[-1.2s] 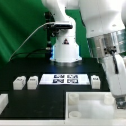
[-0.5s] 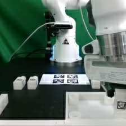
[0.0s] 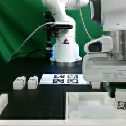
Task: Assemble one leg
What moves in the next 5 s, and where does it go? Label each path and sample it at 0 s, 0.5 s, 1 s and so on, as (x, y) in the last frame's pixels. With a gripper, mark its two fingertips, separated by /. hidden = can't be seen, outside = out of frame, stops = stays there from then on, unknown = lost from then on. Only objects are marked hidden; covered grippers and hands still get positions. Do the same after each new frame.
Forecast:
gripper: (116, 98)/outside (119, 97)/outside (124, 97)/outside (123, 97)/outside (113, 98)/outside (110, 100)/outside (113, 100)/outside (115, 99)/outside (121, 97)/outside (123, 98)/(124, 103) (122, 95)/(124, 107)

